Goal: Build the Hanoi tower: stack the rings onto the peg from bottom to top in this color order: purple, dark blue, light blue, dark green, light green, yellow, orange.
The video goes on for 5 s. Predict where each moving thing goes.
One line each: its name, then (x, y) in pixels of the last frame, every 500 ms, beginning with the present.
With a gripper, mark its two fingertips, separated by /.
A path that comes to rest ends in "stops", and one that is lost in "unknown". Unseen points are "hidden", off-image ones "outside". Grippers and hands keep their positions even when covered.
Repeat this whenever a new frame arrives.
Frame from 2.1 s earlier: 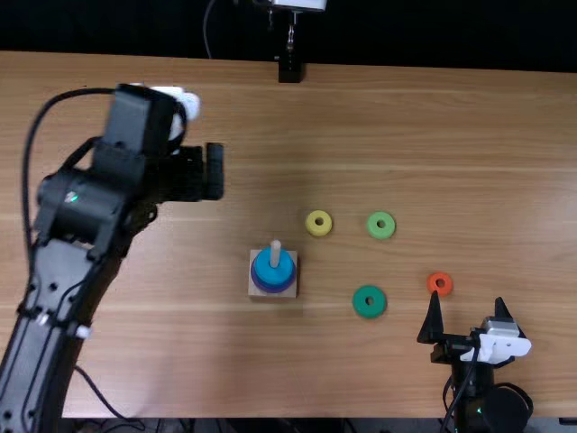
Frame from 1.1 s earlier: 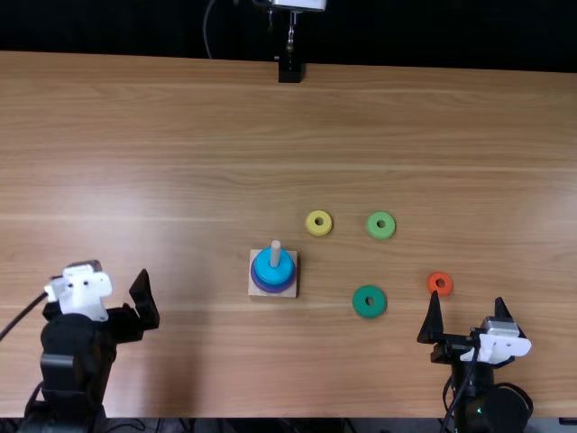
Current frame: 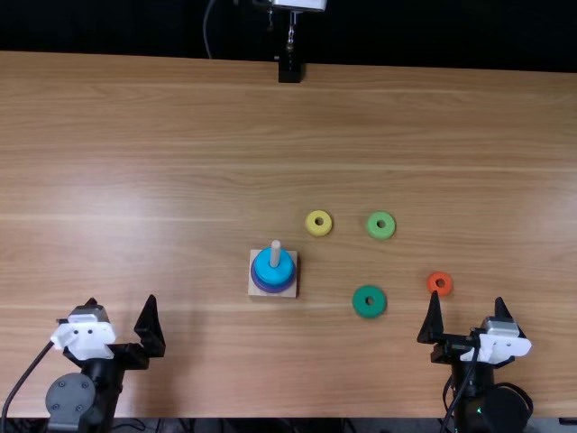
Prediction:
robot's right gripper: (435, 291)/(496, 296) (435, 291)/(496, 296) (435, 291)/(496, 296) (435, 291)/(497, 296) (435, 291)/(497, 296) (443, 287)/(506, 292) (480, 258)/(557, 265) (400, 209)/(470, 192) (355, 259)/(410, 241) (347, 267)/(399, 250) (343, 280)/(392, 264)

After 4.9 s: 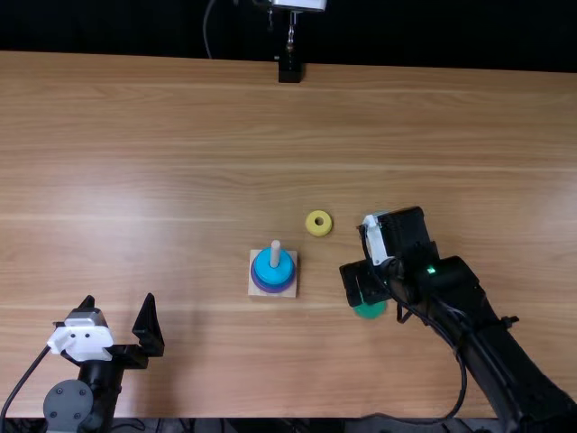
robot's right gripper: (343, 278)/(392, 262) (344, 288)/(393, 272) (339, 302)/(387, 283) (335, 309)/(384, 296) (334, 311)/(383, 299) (337, 309)/(379, 298) (343, 307)/(373, 300) (336, 272)/(367, 265) (328, 244)/(363, 231) (293, 244)/(326, 225) (278, 245)/(310, 224)

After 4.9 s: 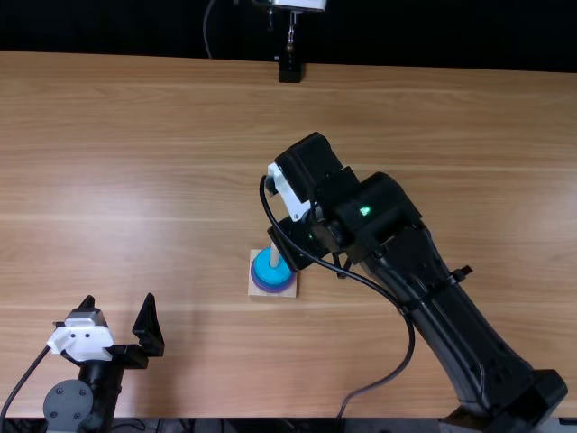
robot's right gripper: (279, 245)/(311, 224) (267, 247)/(298, 225) (260, 253)/(290, 230) (259, 254)/(289, 231) (258, 258)/(292, 232) (236, 234)/(281, 201) (297, 184)/(349, 164) (334, 184)/(384, 174) (351, 199)/(401, 192) (355, 200)/(405, 194) (355, 201)/(405, 195)

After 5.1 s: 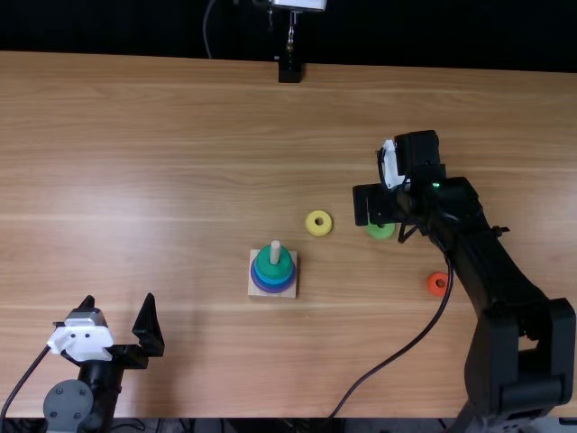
light green ring: (380, 225) (380, 225) (380, 225) (380, 225) (380, 225) (382, 222) (389, 213) hidden hidden hidden hidden
robot's right gripper: (355, 202)/(404, 196) (354, 214)/(402, 208) (354, 218)/(402, 213) (353, 225)/(400, 219) (363, 223)/(390, 220) (363, 217)/(391, 212) (371, 214)/(400, 206) (332, 215)/(361, 201) (292, 228)/(320, 208) (269, 242)/(296, 219) (269, 241)/(296, 219)

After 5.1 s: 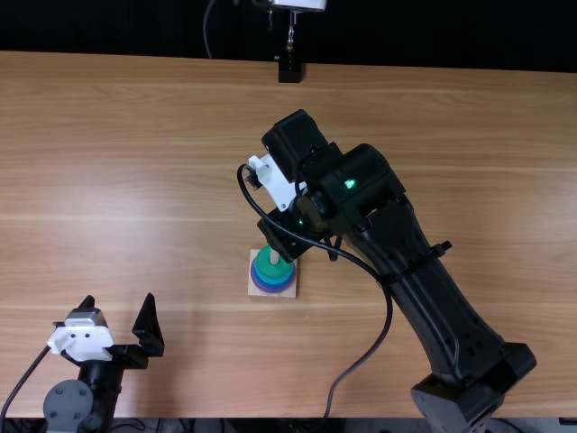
robot's right gripper: (269, 242)/(296, 219) (264, 245)/(292, 222) (266, 251)/(293, 229) (264, 251)/(291, 229) (264, 251)/(290, 229) (261, 253)/(287, 230) (256, 249)/(285, 229) (255, 250)/(284, 231) (251, 253)/(288, 228) (221, 219)/(268, 191) (249, 171)/(297, 153)

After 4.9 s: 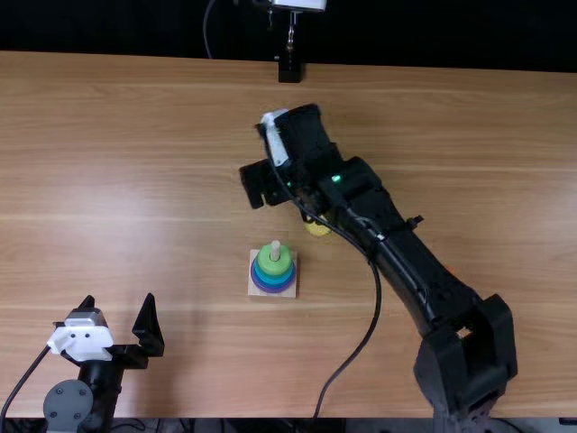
robot's right gripper: (241, 176)/(288, 157) (276, 201)/(322, 183) (294, 212)/(340, 195) (305, 213)/(351, 196) (307, 213)/(354, 196) (300, 215)/(347, 198) (291, 220)/(337, 201) (291, 220)/(337, 201) (293, 227)/(339, 209) stops

